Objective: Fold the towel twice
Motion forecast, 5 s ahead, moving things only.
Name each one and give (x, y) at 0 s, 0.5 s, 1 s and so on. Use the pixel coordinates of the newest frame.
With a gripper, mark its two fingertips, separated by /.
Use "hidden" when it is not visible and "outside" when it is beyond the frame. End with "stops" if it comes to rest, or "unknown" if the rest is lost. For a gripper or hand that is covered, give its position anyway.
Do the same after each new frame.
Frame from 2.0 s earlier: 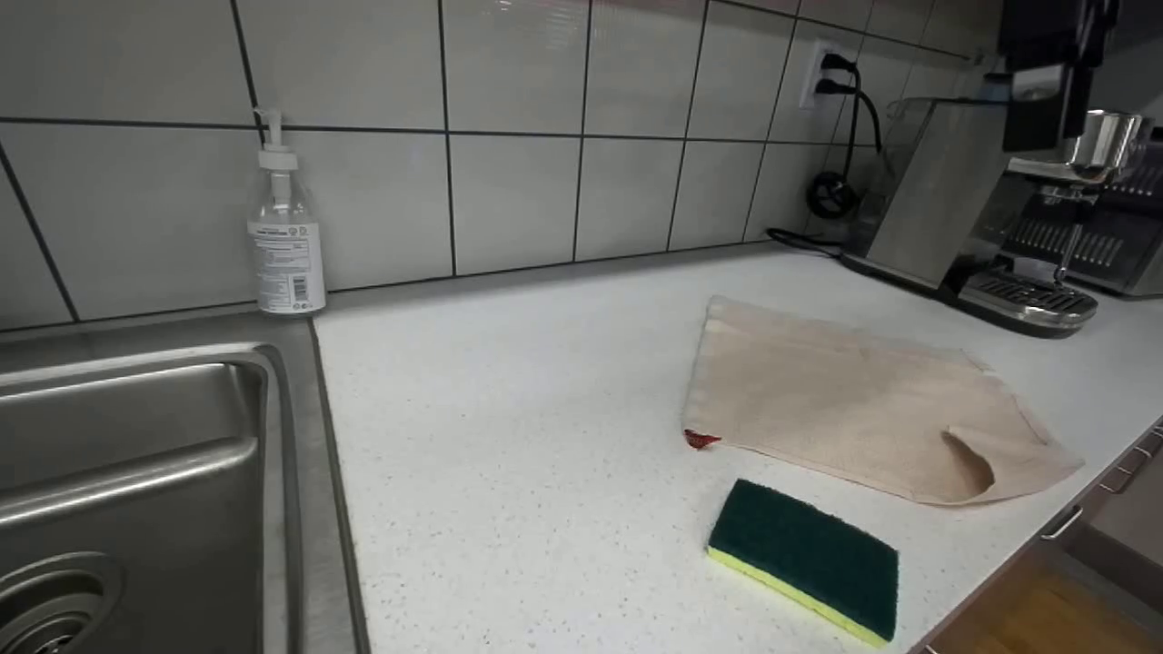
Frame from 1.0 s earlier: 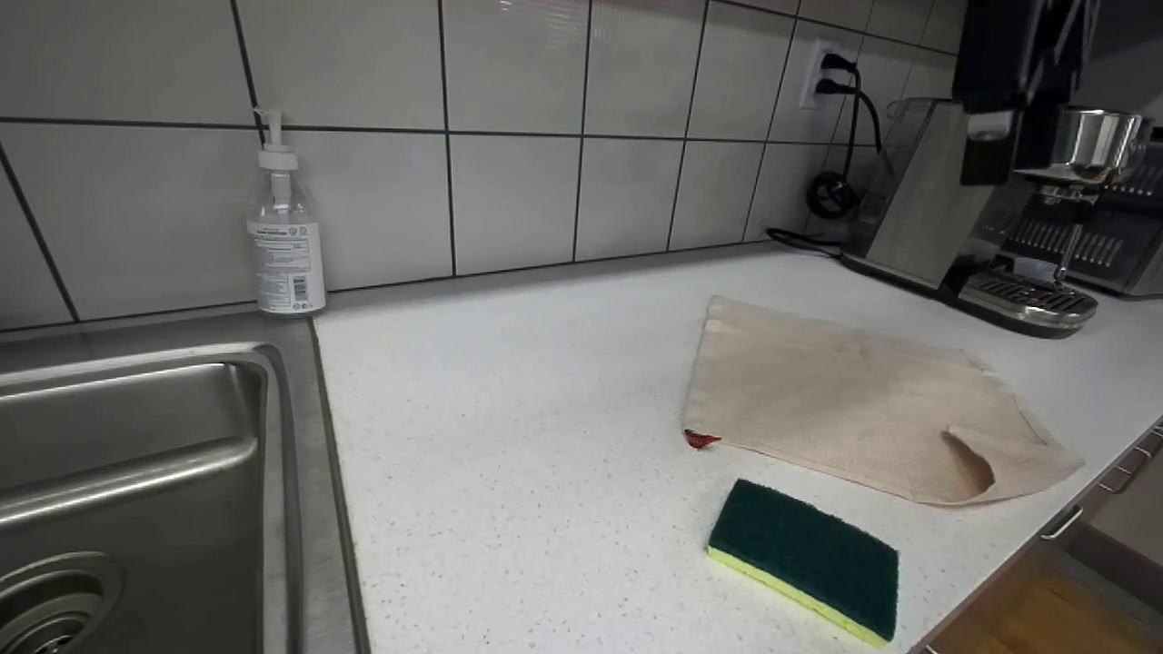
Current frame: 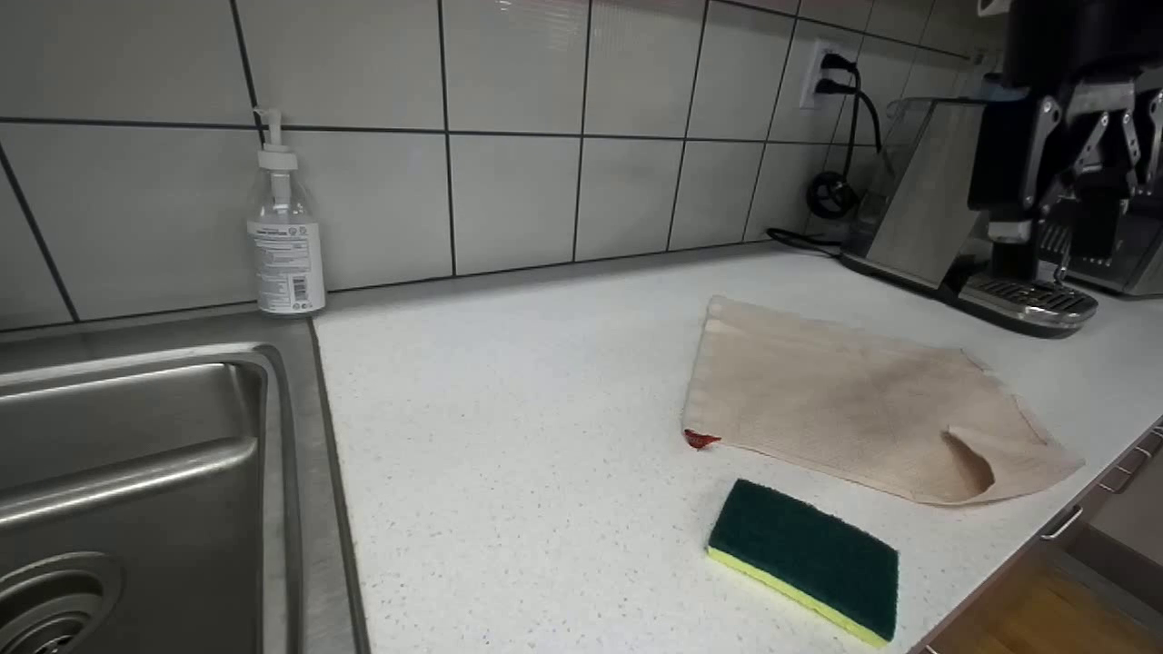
gripper: (1085, 259)/(1014, 281) (1098, 314)/(1013, 335) (1091, 356)/(999, 374) (1077, 392)/(984, 408) (1070, 425)/(971, 440) (1076, 445)/(969, 455) (1079, 452)/(968, 460) (1082, 459)/(969, 466) (1074, 465)/(976, 471) (1039, 475)/(1007, 477) (1023, 472)/(1021, 472)

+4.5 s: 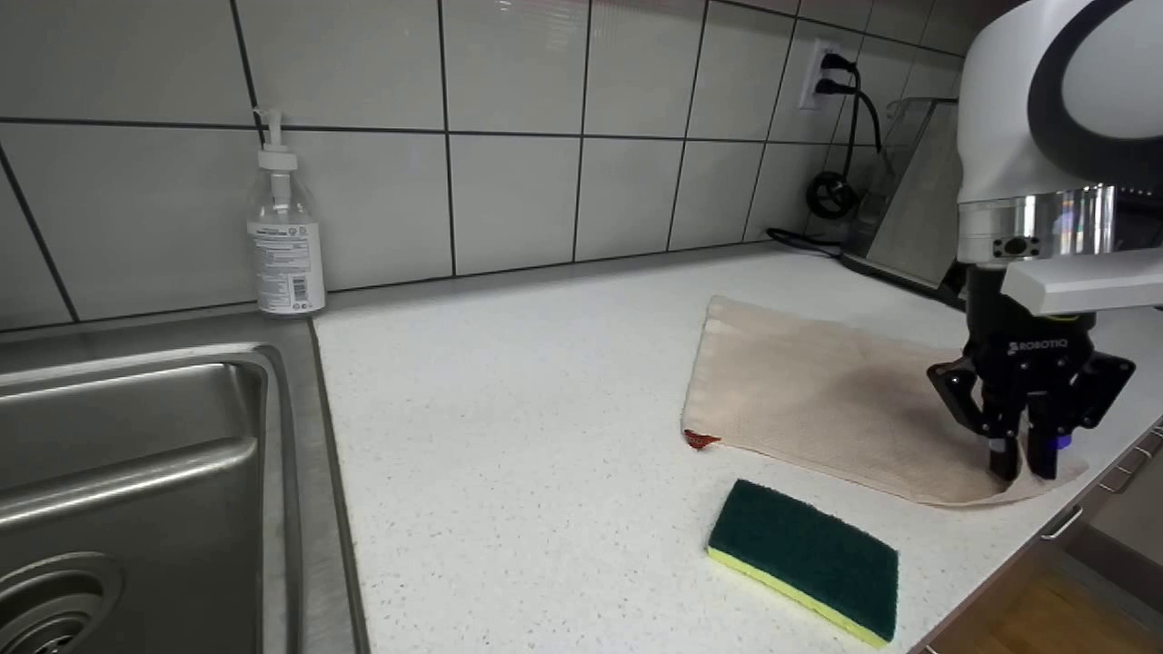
beige towel: (865, 400) (864, 397) (863, 395) (862, 393) (854, 389) (847, 384) (842, 381) (834, 378) (828, 374) (823, 370) (818, 368)
gripper: (1042, 475)/(1004, 477) (1023, 473)/(1021, 473) (1017, 455)/(1015, 455) (1006, 428)/(1004, 428) (977, 394)/(975, 394) (945, 362)/(944, 362) (913, 337)/(911, 337) (886, 317)/(884, 318) (857, 301)/(855, 301) (832, 286)/(831, 286) (813, 280)/(812, 279)

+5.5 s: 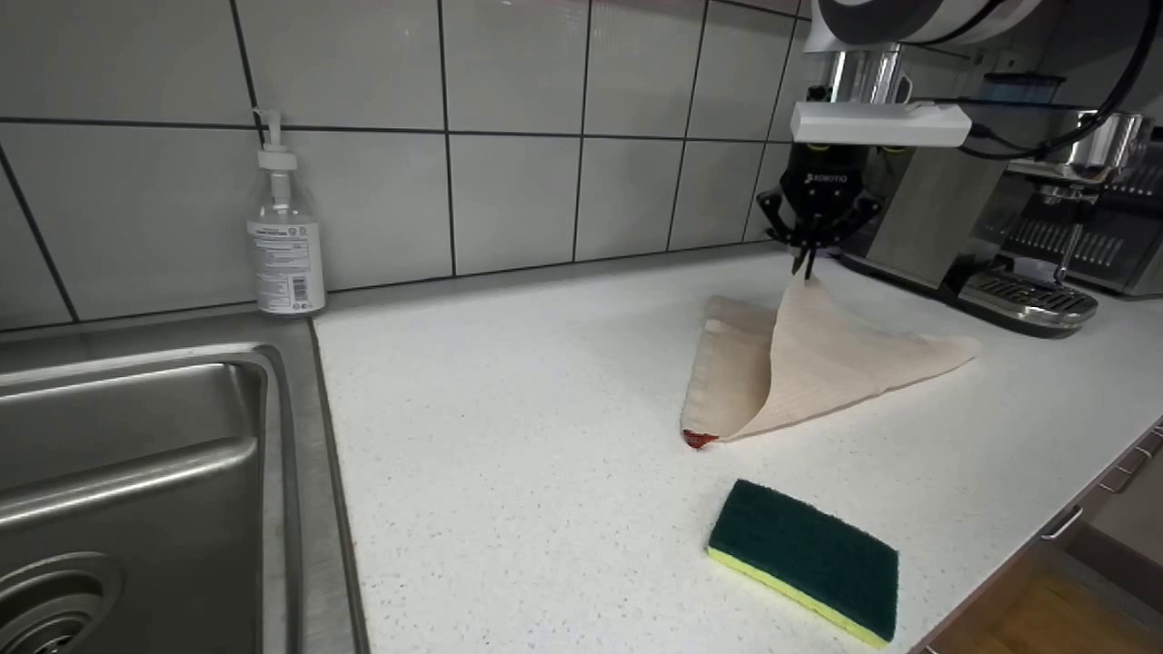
gripper: (801, 277)/(800, 277) (787, 273)/(786, 273) (772, 270)/(770, 270) (766, 273)/(765, 273) (765, 278)/(763, 278) (785, 273)/(743, 272) (810, 268)/(739, 267) (841, 282)/(768, 282) (879, 300)/(803, 298) (920, 313)/(841, 310) (944, 321)/(863, 316)

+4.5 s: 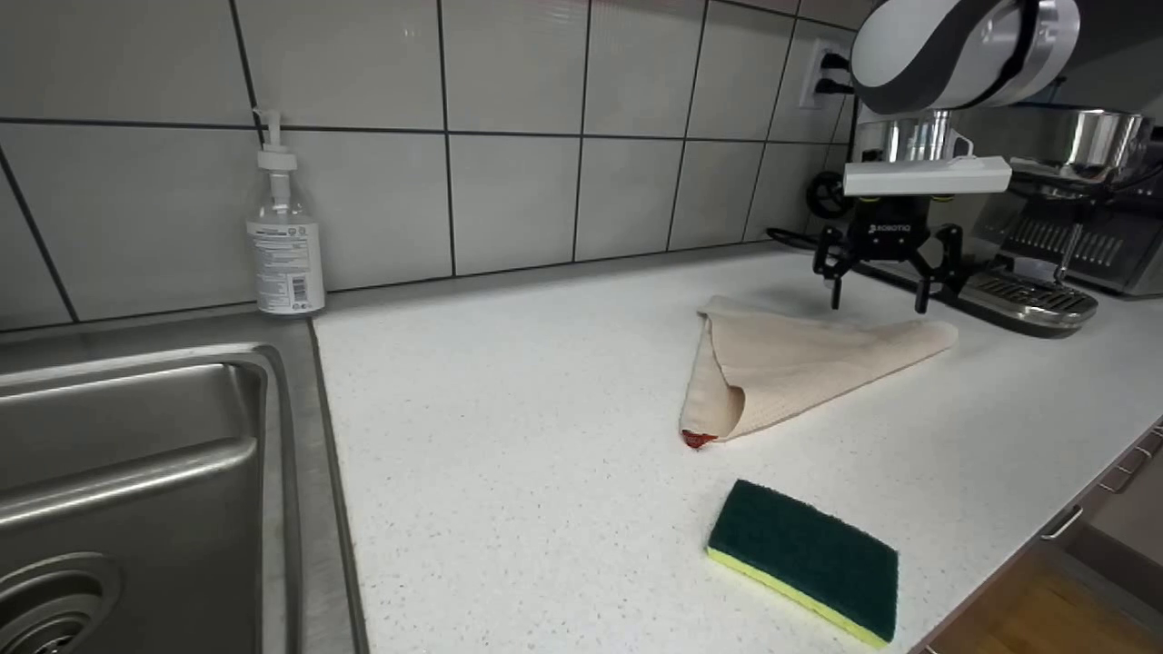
gripper: (918, 313)/(839, 309) (942, 321)/(862, 316) (966, 324)/(884, 318) (986, 330)/(903, 322) (992, 337)/(910, 327) (985, 334)/(905, 322) (984, 338)/(904, 326) (979, 340)/(908, 330) (953, 344)/(929, 340) (947, 343)/(943, 342) (941, 332)/(938, 331)

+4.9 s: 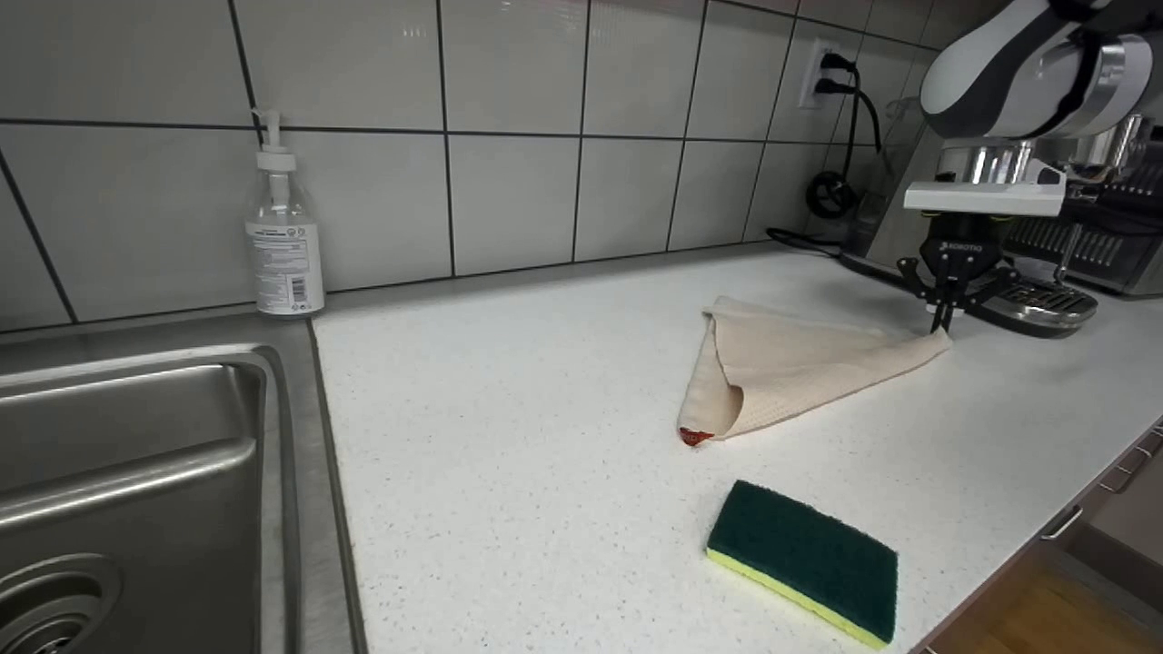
beige towel: (794, 369) (792, 367) (792, 365) (792, 364) (792, 364) (785, 365) (777, 363) (766, 362) (757, 362) (749, 360) (743, 358)
gripper: (943, 335)/(939, 334) (929, 312)/(925, 312) (910, 301)/(906, 300) (898, 293)/(894, 292) (885, 292)/(881, 291) (868, 296)/(863, 295) (856, 293)/(851, 292) (839, 285)/(835, 284) (824, 282)/(819, 282) (806, 273)/(802, 272) (783, 267)/(780, 267)

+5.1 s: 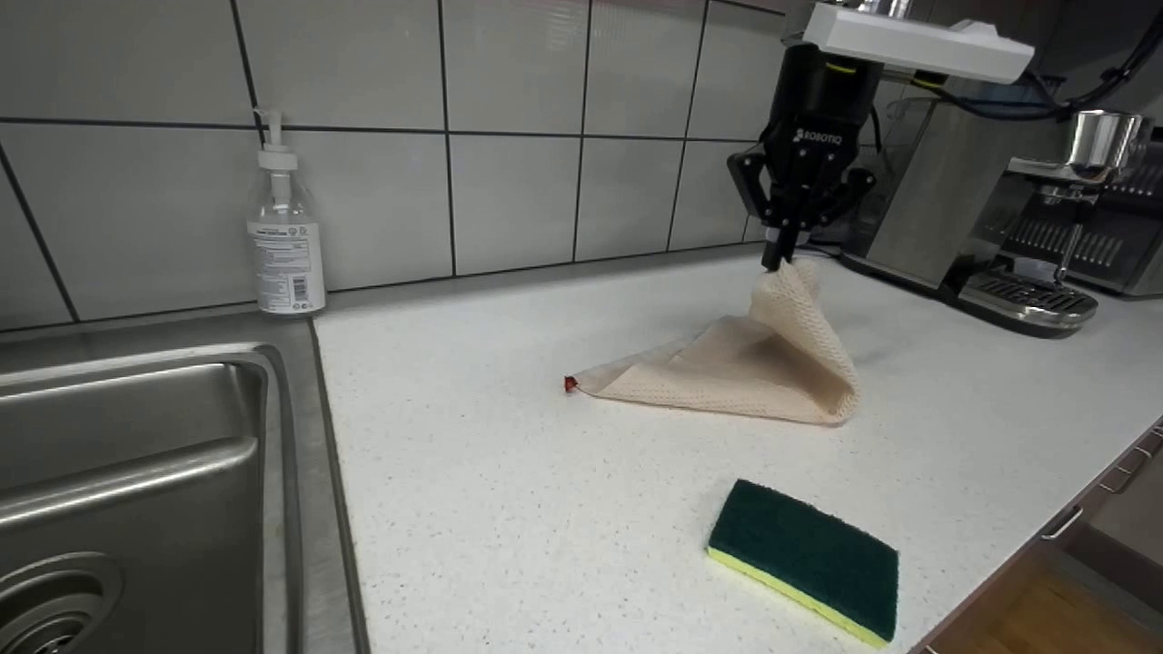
beige towel: (741, 358) (731, 363) (725, 366) (718, 368) (711, 370) stops
gripper: (775, 270)/(771, 269) (742, 279)/(738, 279) (712, 296)/(708, 295) (679, 304)/(675, 304) (665, 315)/(661, 315) (652, 324)/(647, 324) (666, 325)/(618, 325) (684, 312)/(603, 311) (708, 301)/(627, 299) (762, 296)/(678, 293) (837, 302)/(752, 303)

